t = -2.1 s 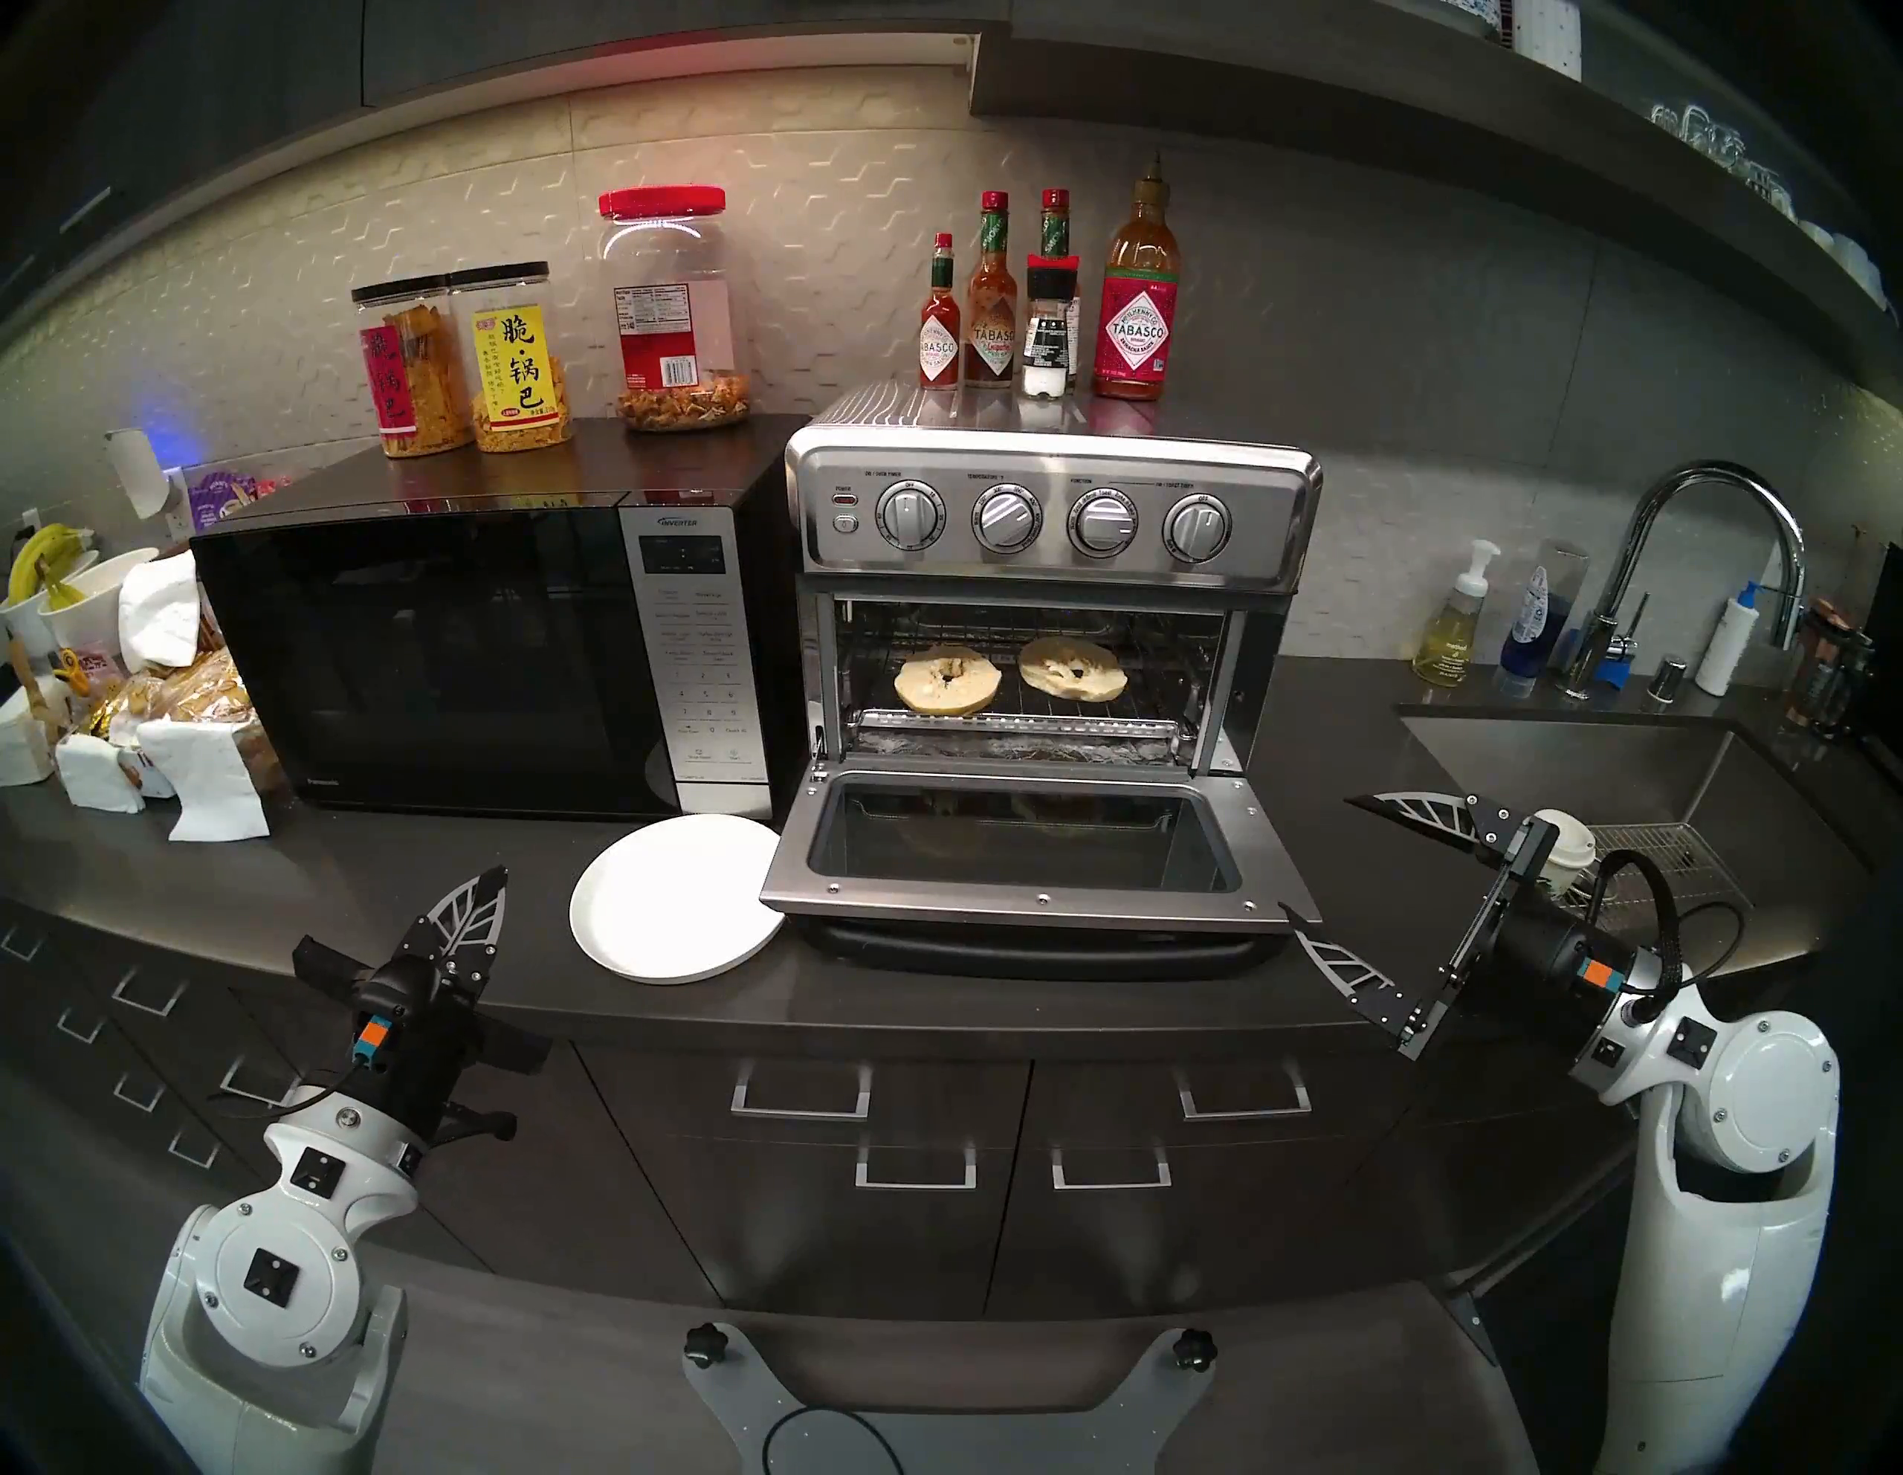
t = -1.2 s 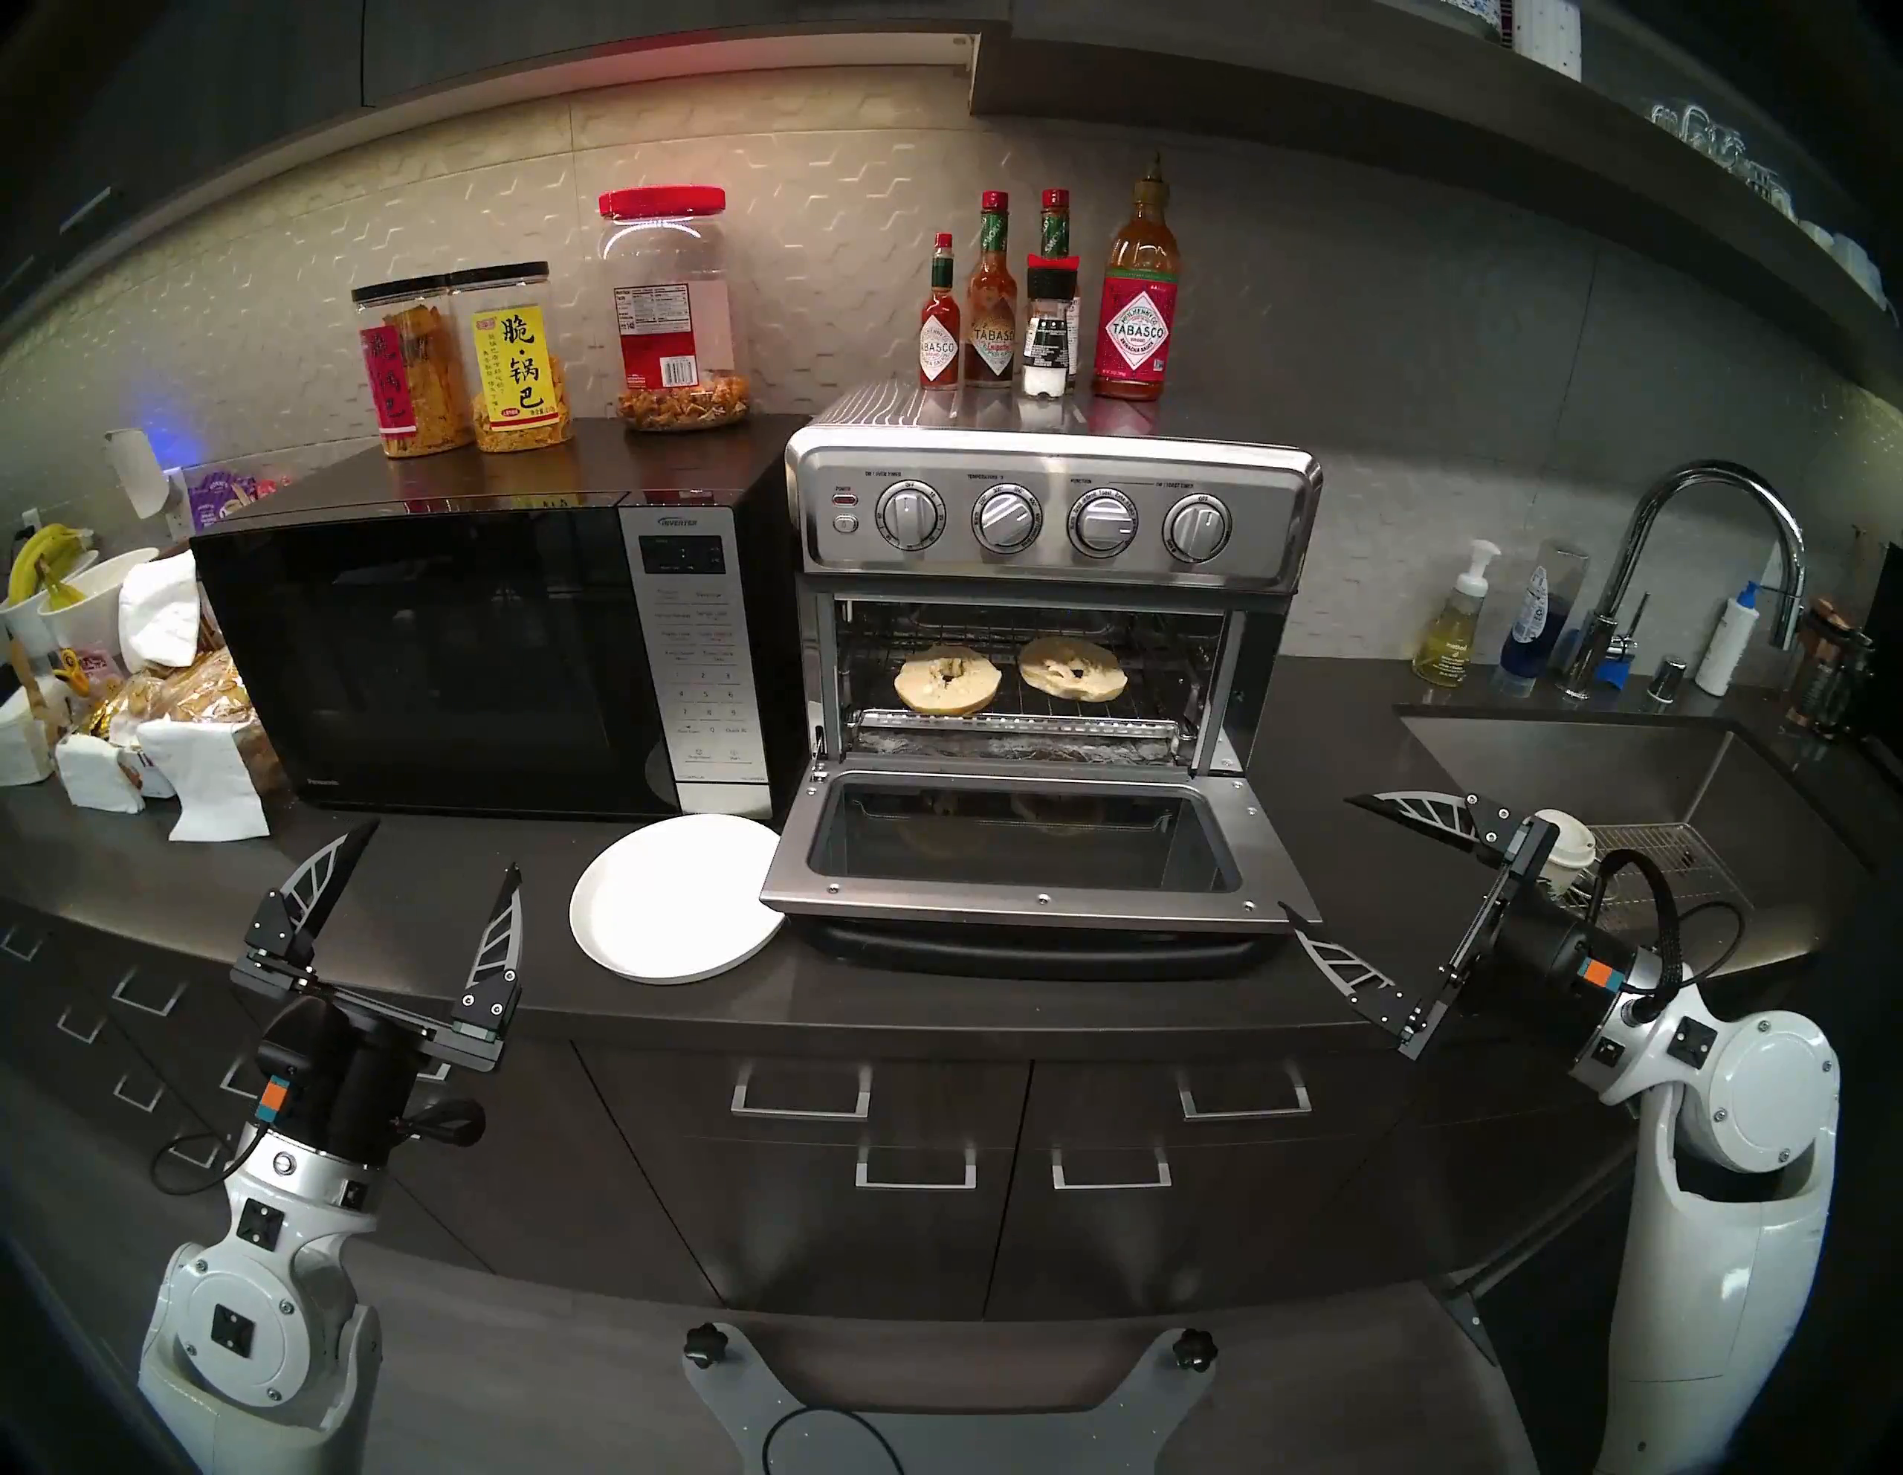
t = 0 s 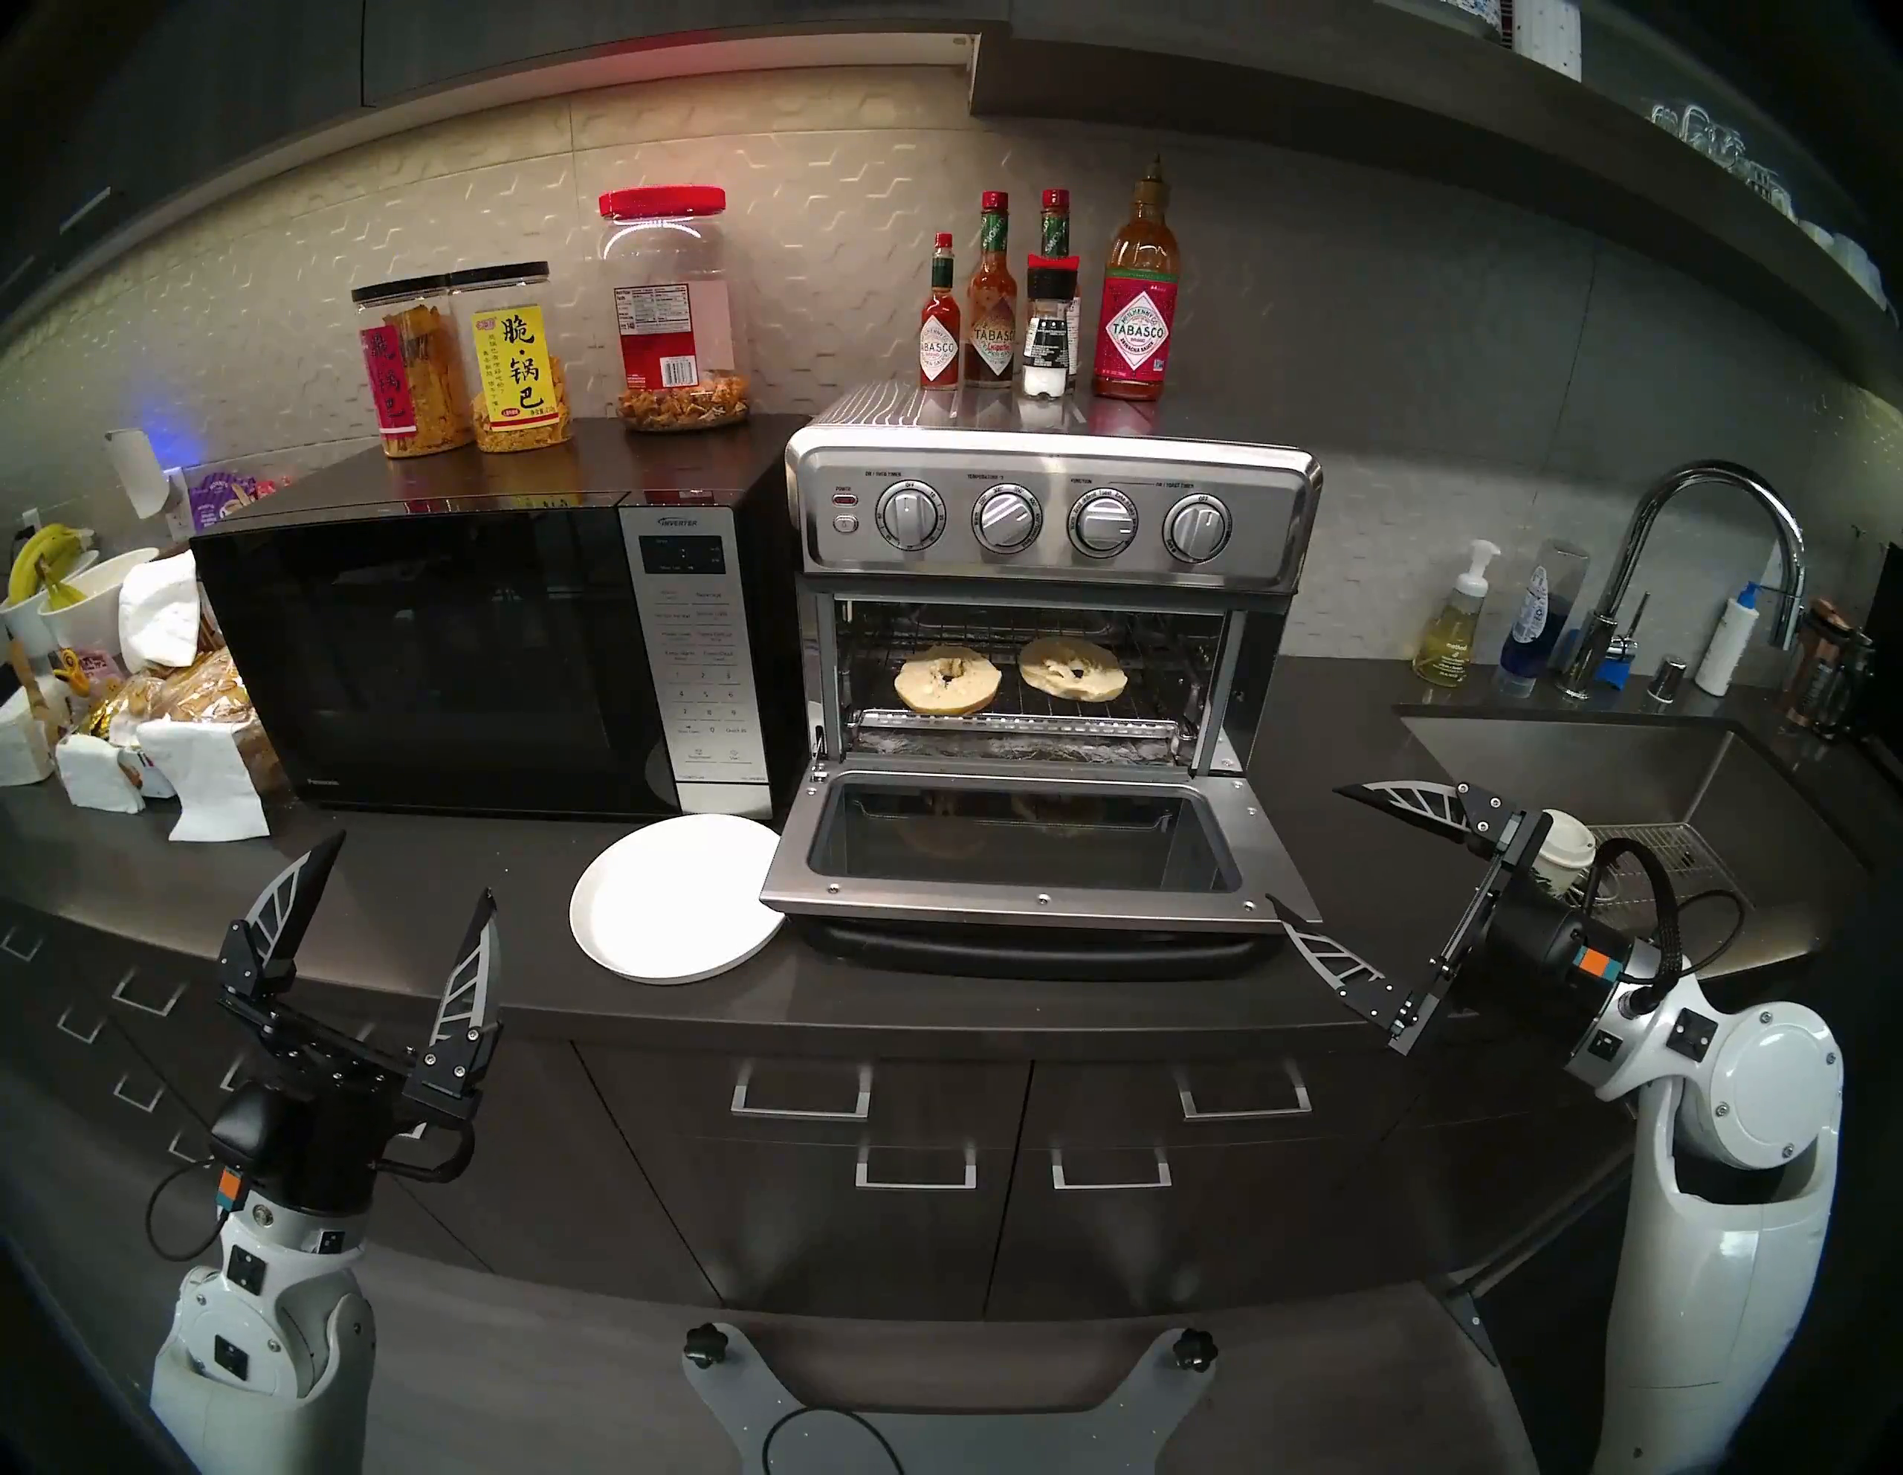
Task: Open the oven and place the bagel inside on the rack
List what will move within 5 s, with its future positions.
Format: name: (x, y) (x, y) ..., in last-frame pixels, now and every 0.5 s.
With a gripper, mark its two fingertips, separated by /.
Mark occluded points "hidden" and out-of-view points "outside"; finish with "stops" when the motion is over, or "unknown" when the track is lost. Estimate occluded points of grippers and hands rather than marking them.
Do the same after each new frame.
toaster oven door: (1029, 842) (1029, 842) (1029, 842) (1029, 842) (1029, 842) (1029, 842) (1029, 842) (1029, 842) (1027, 840) (1026, 824) (1029, 783)
robot's left gripper: (340, 839)/(480, 895) (335, 840)/(474, 900) (323, 848)/(463, 912) (262, 842)/(400, 891) (247, 840)/(383, 884) (245, 840)/(382, 883) (245, 840)/(381, 883) (245, 840)/(381, 883) (257, 844)/(393, 890) (277, 848)/(415, 898) (279, 848)/(417, 900)
robot's right gripper: (1342, 795)/(1276, 903) (1319, 860)/(1261, 973) (1293, 927)/(1241, 1047) (1204, 1008)/(1202, 1012) (1168, 983)/(1166, 986) (1133, 966)/(1131, 970) (1141, 938)/(1139, 941) (1139, 936)/(1137, 940) (1136, 930)/(1134, 933) (1133, 907)/(1132, 910) (1127, 816)/(1124, 820)

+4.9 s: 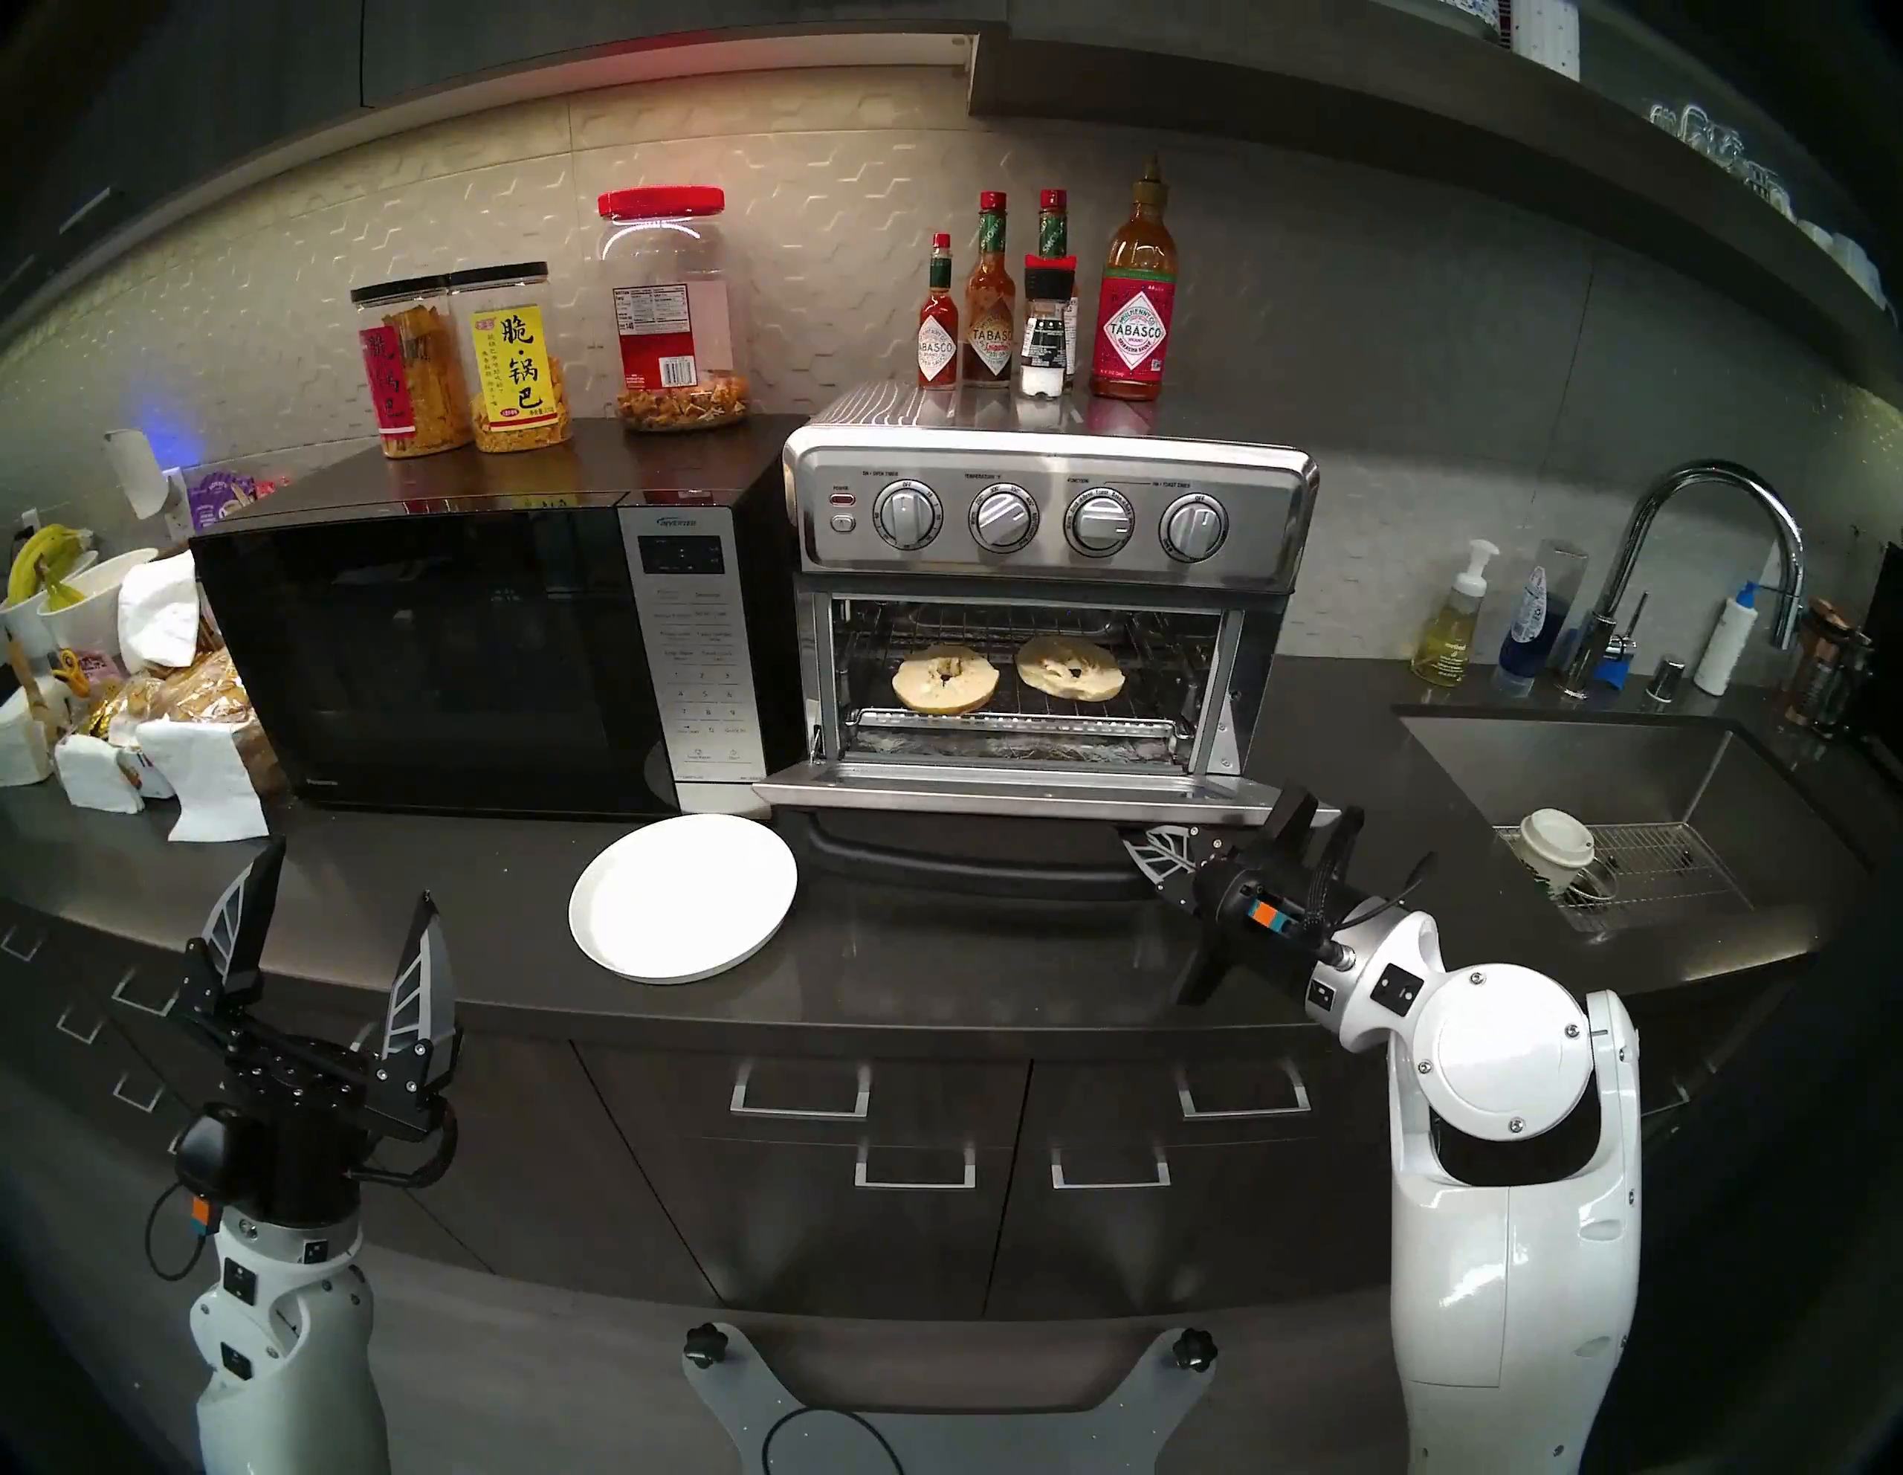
toaster oven door: (1029, 788) (1031, 752) (1032, 719) (1032, 699) stops
robot's right gripper: (1128, 827)/(1126, 830) (1124, 742)/(1122, 746) (1120, 661)/(1118, 664) (1116, 599)/(1115, 602) (1110, 580)/(1109, 583) (1223, 585)/(1220, 588) (1320, 602)/(1316, 605) (1273, 647)/(1270, 649) (1297, 650)/(1294, 651) (1339, 691)/(1336, 692) (1335, 732)/(1332, 734)

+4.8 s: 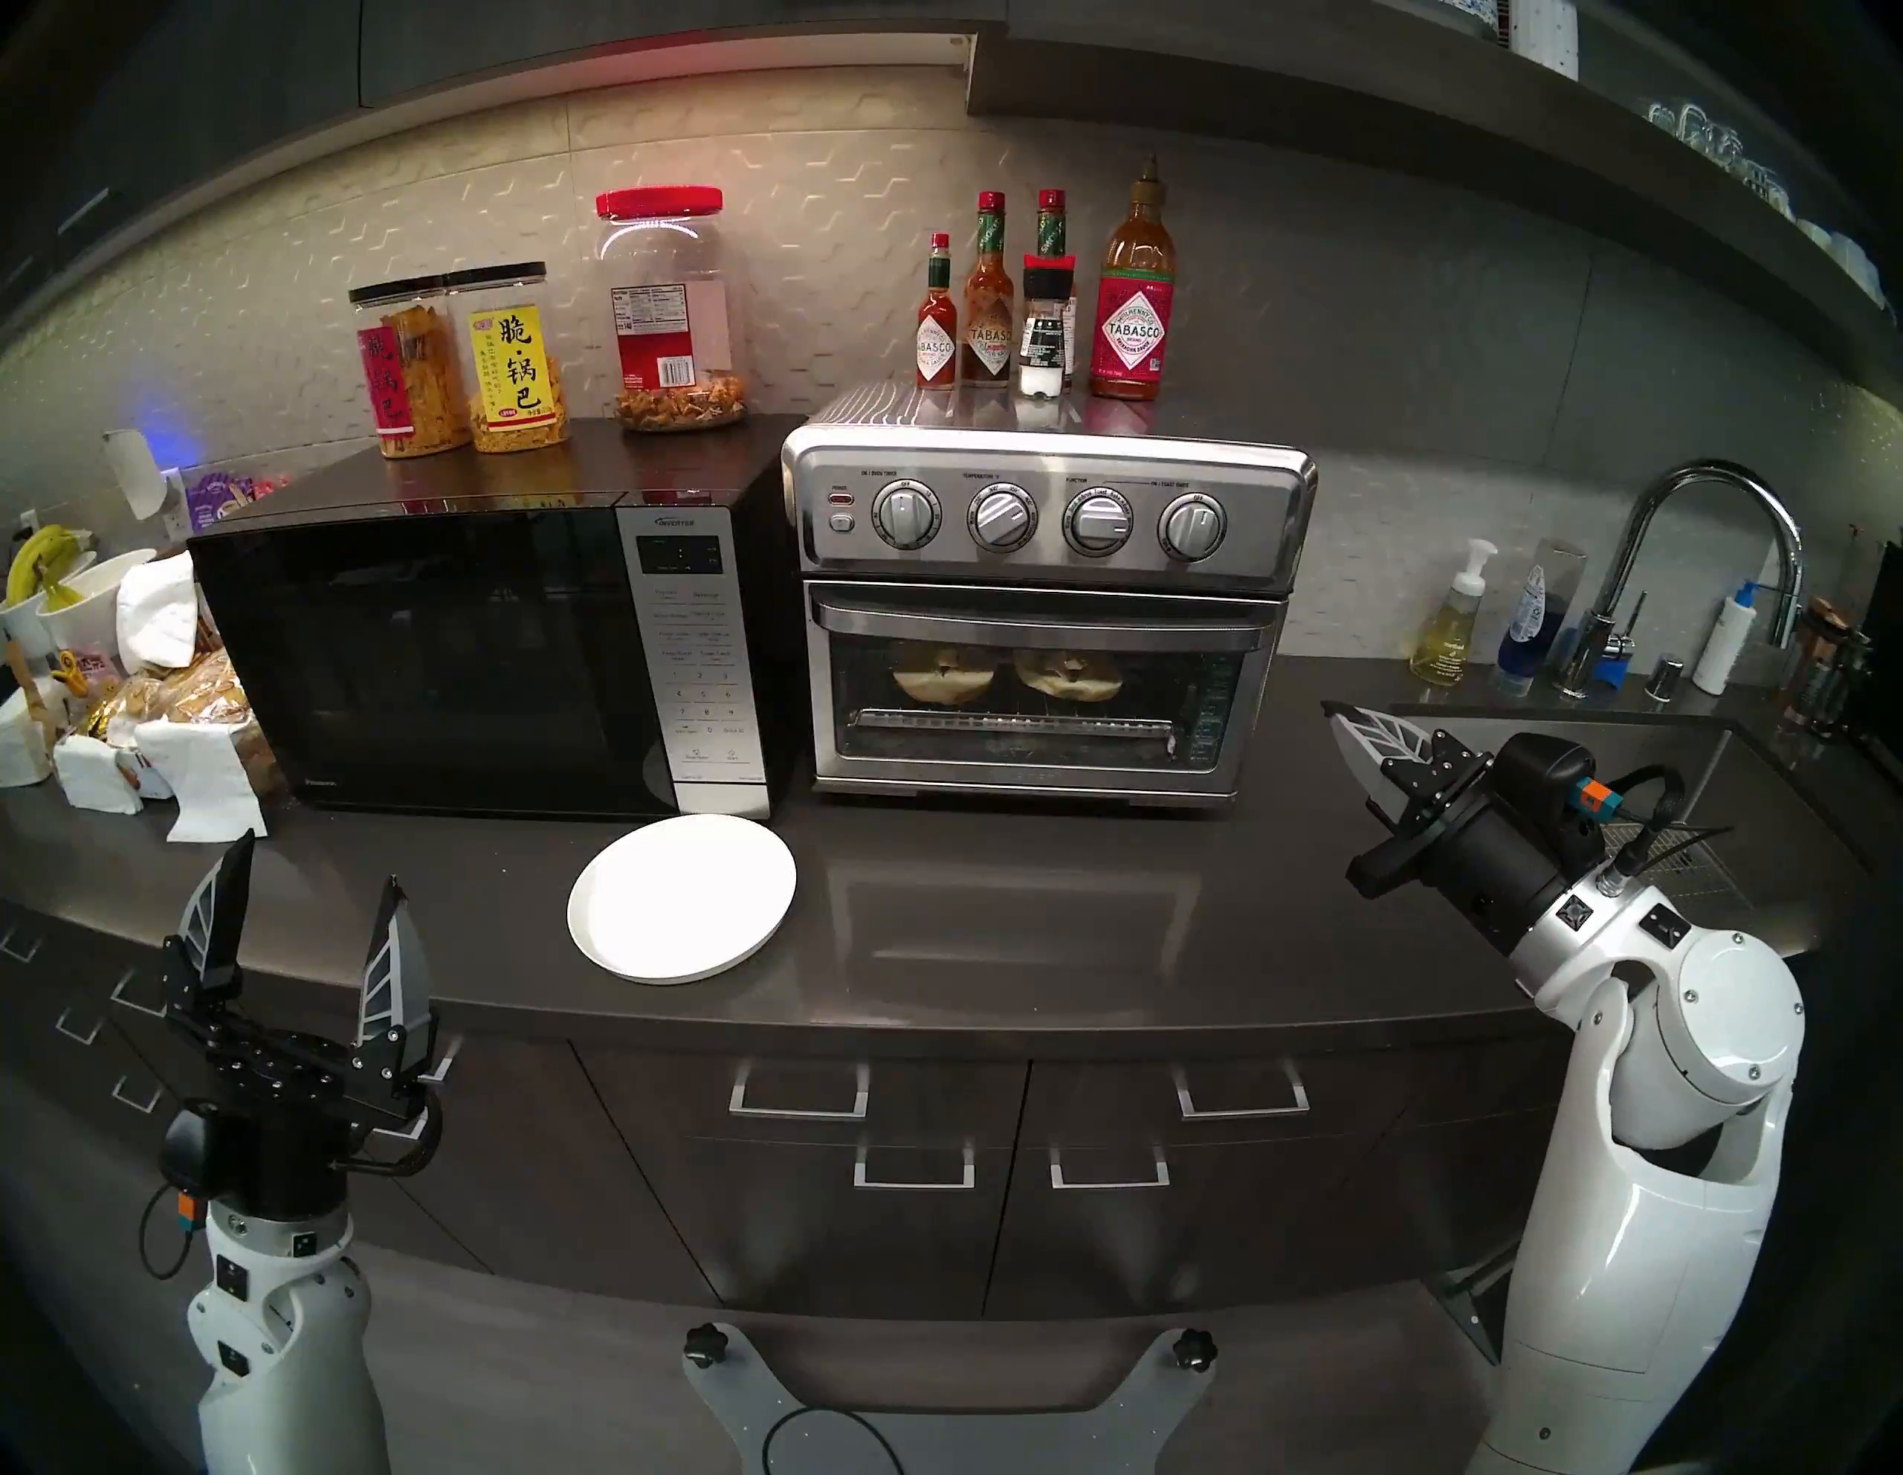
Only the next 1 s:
robot's right gripper: (1335, 711)/(1332, 713) (1340, 746)/(1336, 748) (1303, 775)/(1300, 776)

